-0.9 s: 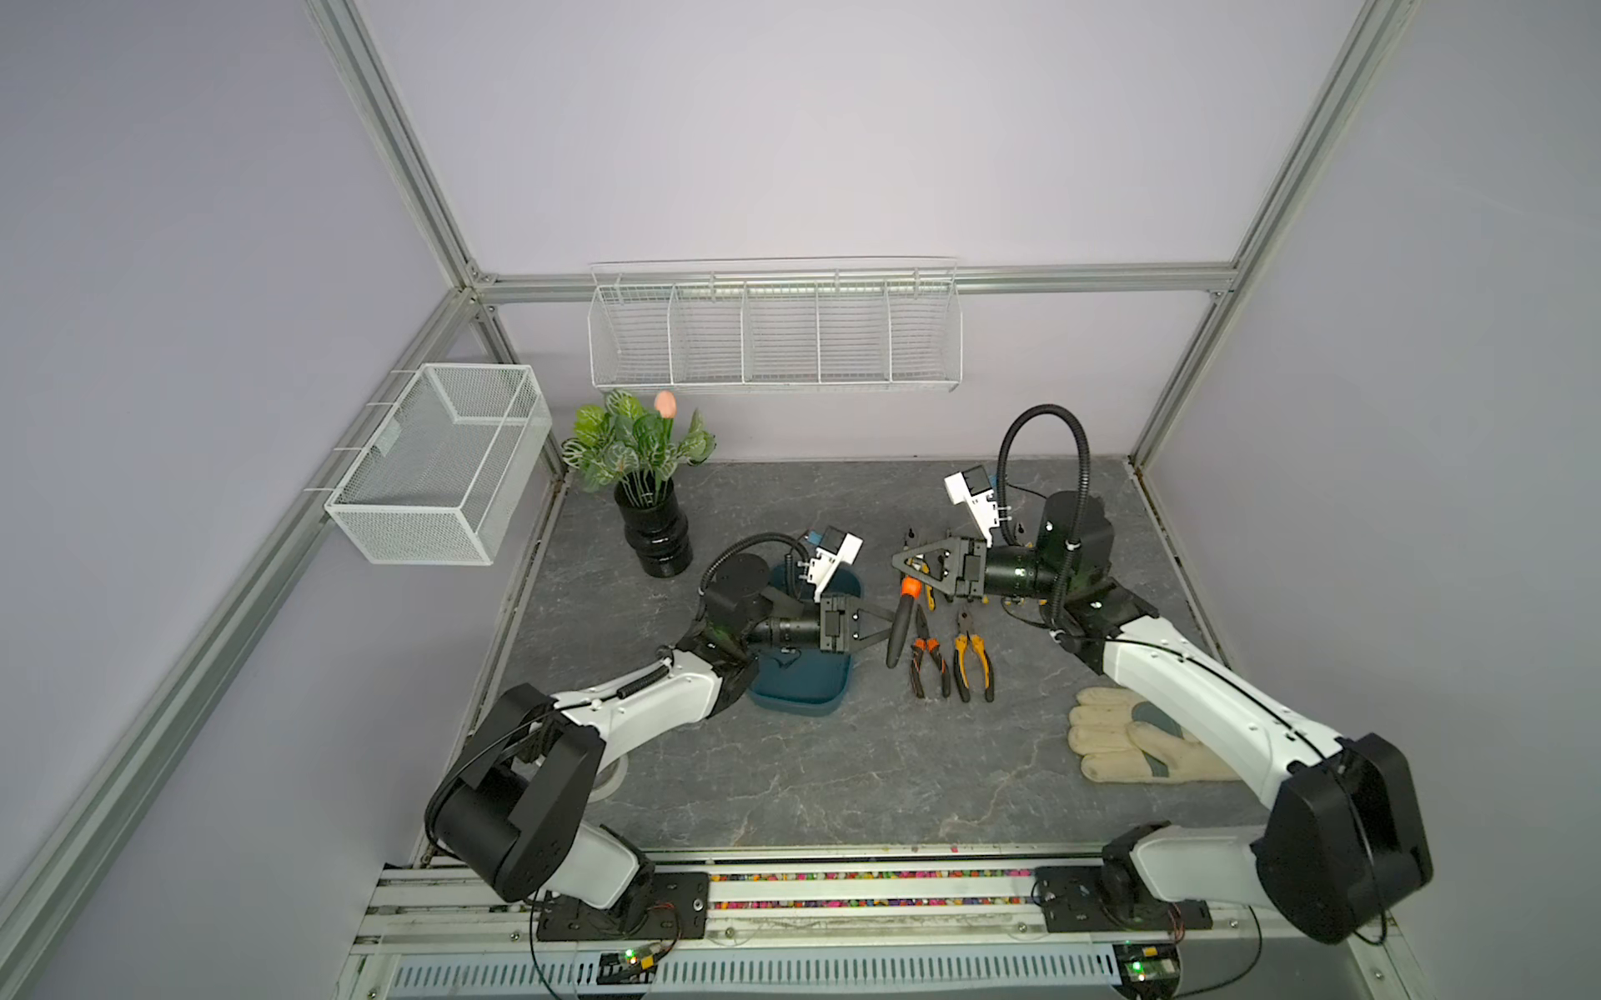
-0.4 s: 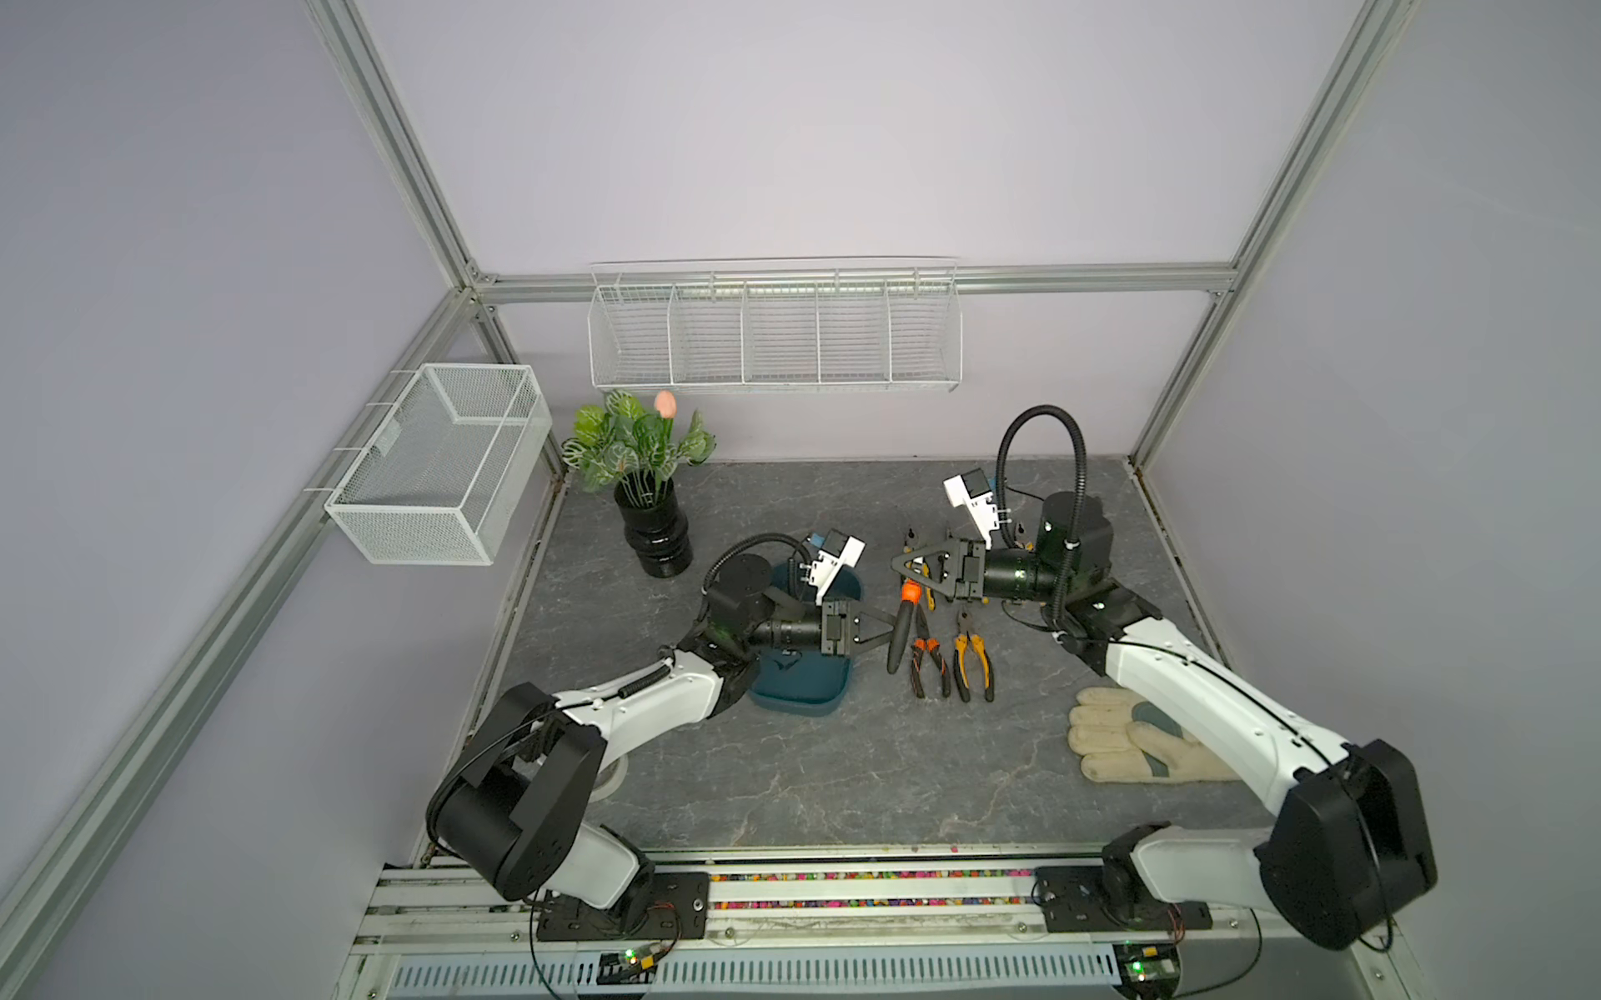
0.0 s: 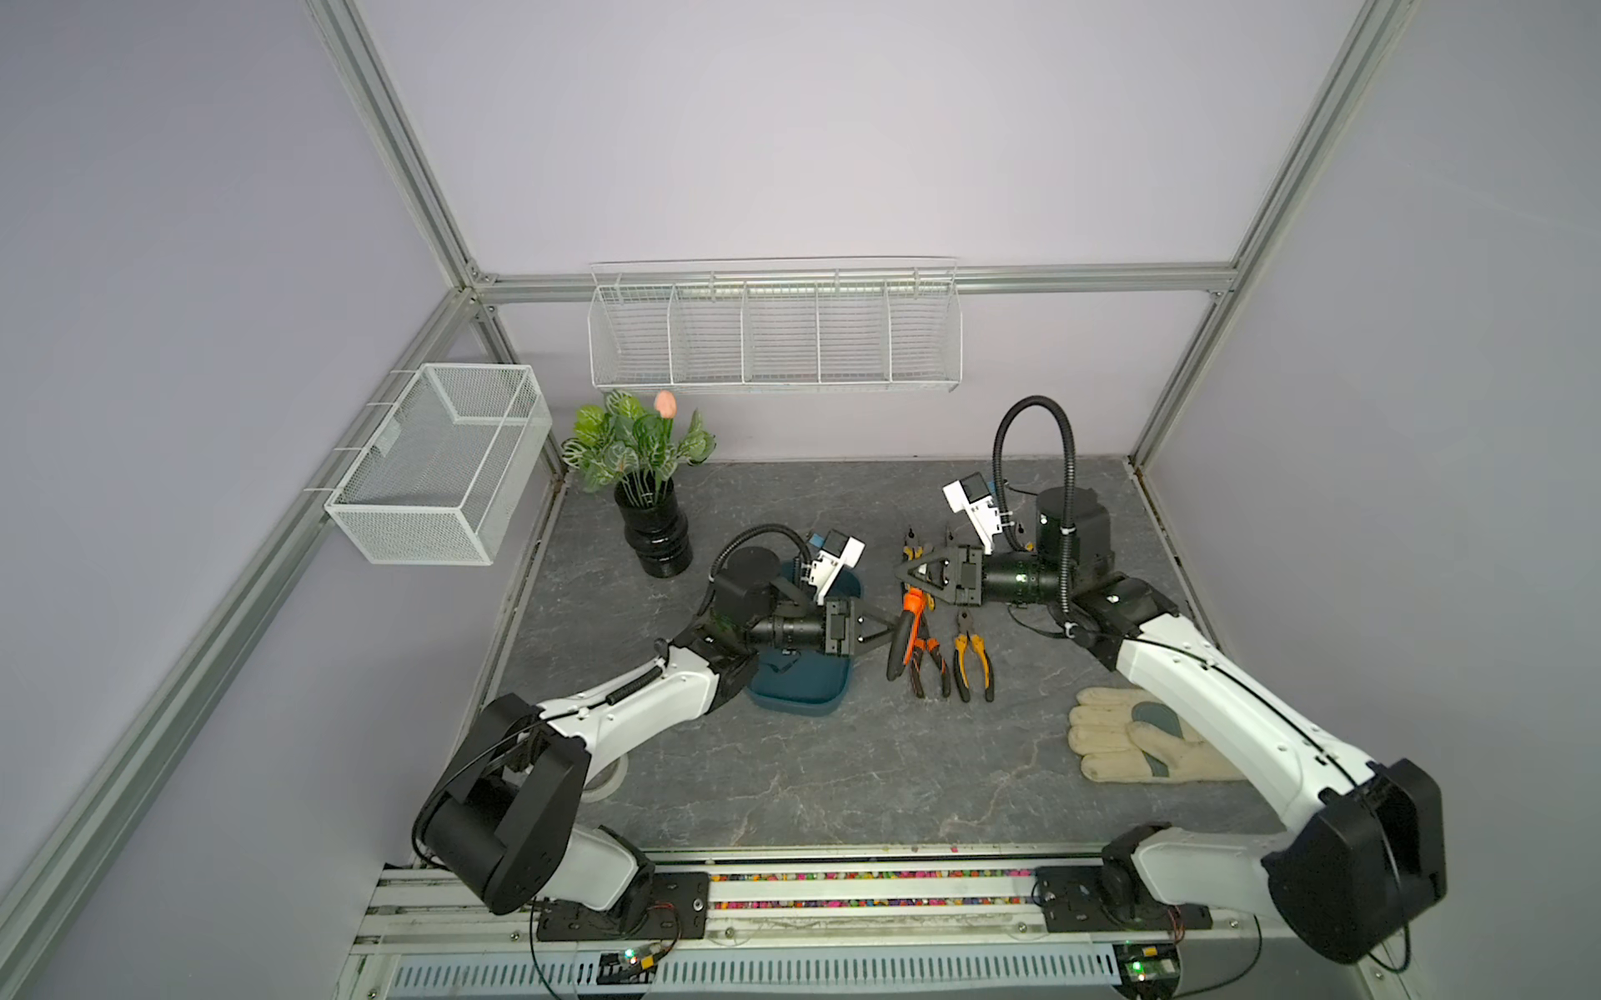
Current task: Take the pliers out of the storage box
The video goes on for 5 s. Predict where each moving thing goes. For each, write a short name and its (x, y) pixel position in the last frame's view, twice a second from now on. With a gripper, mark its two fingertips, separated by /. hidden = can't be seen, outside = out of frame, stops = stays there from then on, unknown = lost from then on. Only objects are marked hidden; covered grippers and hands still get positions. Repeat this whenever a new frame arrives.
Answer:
orange and black pliers: (908, 627) (986, 607) (1018, 667) stops
robot's left gripper: (898, 628)/(907, 629) (854, 627)/(874, 627) (840, 631)/(860, 632) (840, 632)/(860, 633) (839, 636)/(859, 637) (840, 638)/(860, 638) (840, 638)/(861, 639) (836, 639)/(858, 639) (802, 627)/(832, 627) (719, 611)/(780, 599) (643, 592)/(712, 579)
robot's right gripper: (896, 572)/(900, 572) (972, 555)/(986, 554) (1003, 630)/(1017, 631) (1003, 631)/(1017, 631) (998, 632)/(1012, 632) (995, 633)/(1012, 632) (990, 631)/(1015, 631) (1003, 590)/(1033, 592) (1001, 605)/(1055, 608) (1034, 603)/(1095, 603) (1025, 628)/(1082, 621)

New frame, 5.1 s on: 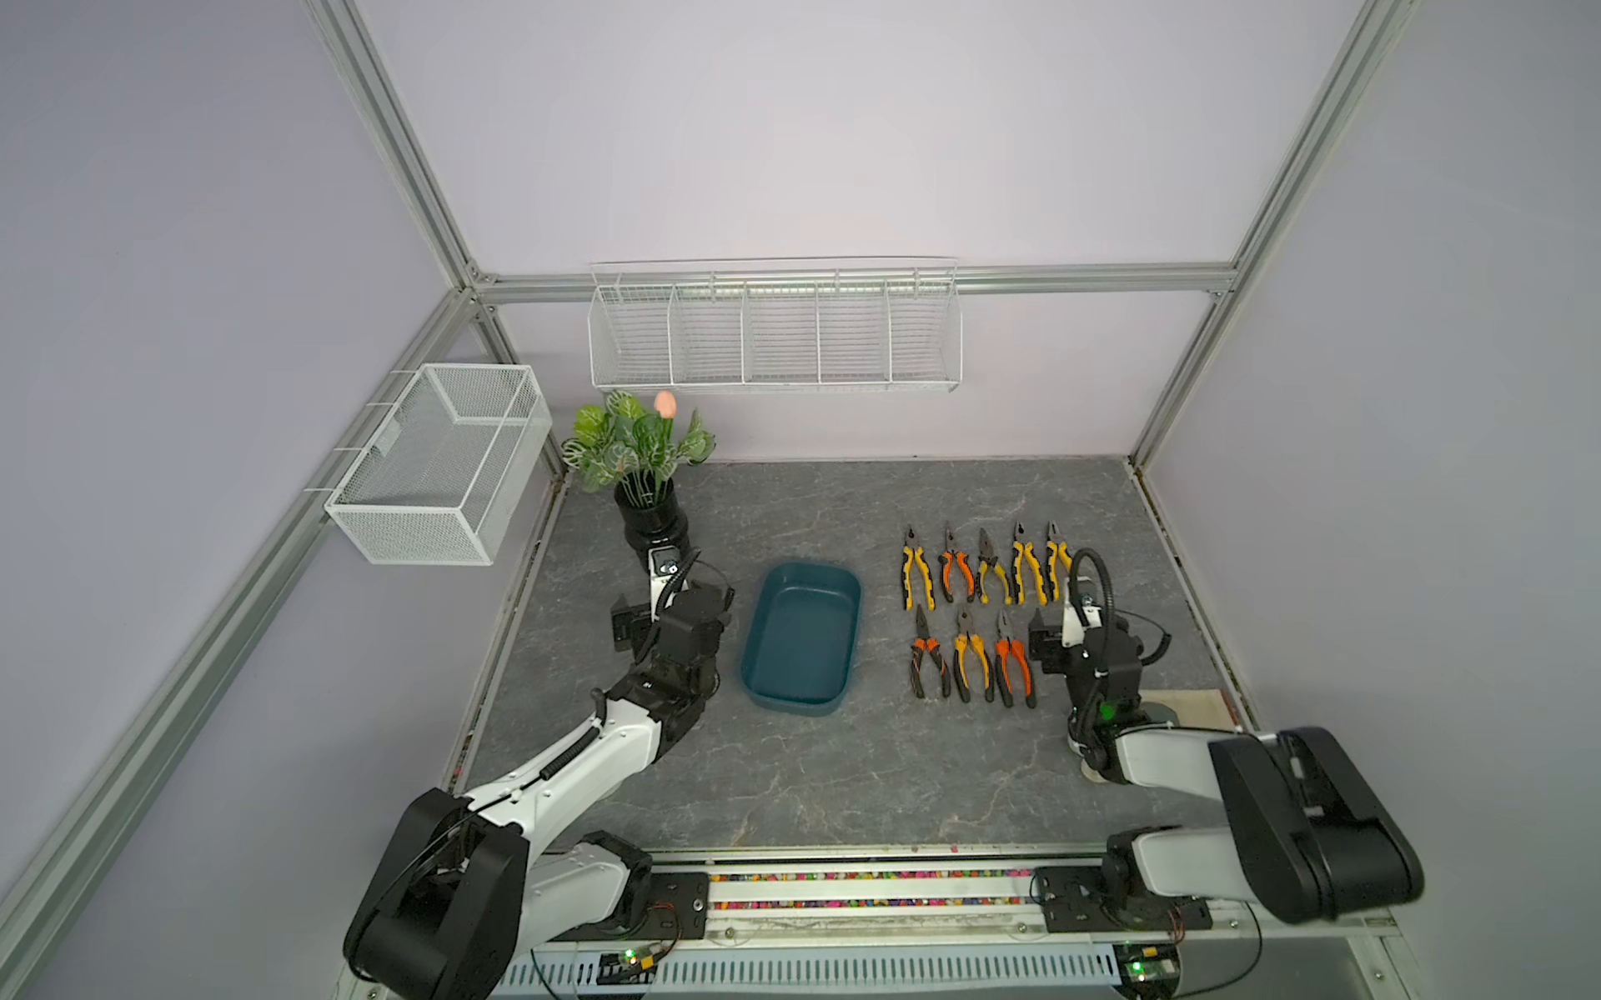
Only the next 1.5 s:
robot's left gripper: (623, 596)/(691, 584) (586, 613)/(650, 596) (610, 597)/(672, 588) (612, 595)/(673, 587)

